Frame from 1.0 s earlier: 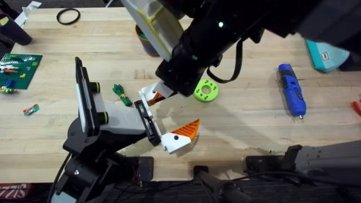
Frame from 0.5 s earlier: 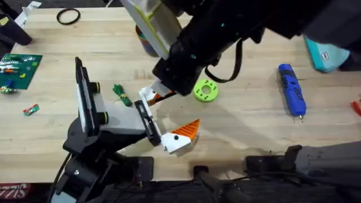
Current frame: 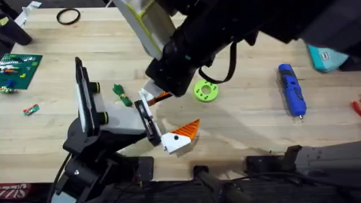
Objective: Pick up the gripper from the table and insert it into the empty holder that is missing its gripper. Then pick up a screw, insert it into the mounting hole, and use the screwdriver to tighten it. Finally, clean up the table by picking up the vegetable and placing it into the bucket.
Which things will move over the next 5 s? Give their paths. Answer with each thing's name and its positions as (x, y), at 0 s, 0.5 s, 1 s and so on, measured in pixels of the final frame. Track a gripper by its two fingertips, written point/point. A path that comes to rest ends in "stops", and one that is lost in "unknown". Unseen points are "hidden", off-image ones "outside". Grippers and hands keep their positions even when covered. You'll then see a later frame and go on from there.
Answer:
right gripper: (155, 94)/(160, 87) (153, 96)/(158, 90) (152, 97)/(156, 90) (149, 95)/(153, 88) (150, 96)/(155, 89) (150, 96)/(155, 89) (150, 97)/(155, 90) (150, 98)/(155, 91) (150, 99)/(155, 91) (149, 101)/(155, 91) (147, 103)/(156, 89)

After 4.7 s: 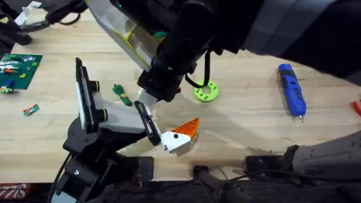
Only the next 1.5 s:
right gripper: (149, 101)/(155, 91) (146, 104)/(157, 87) (144, 107)/(160, 83) (141, 110)/(162, 80)

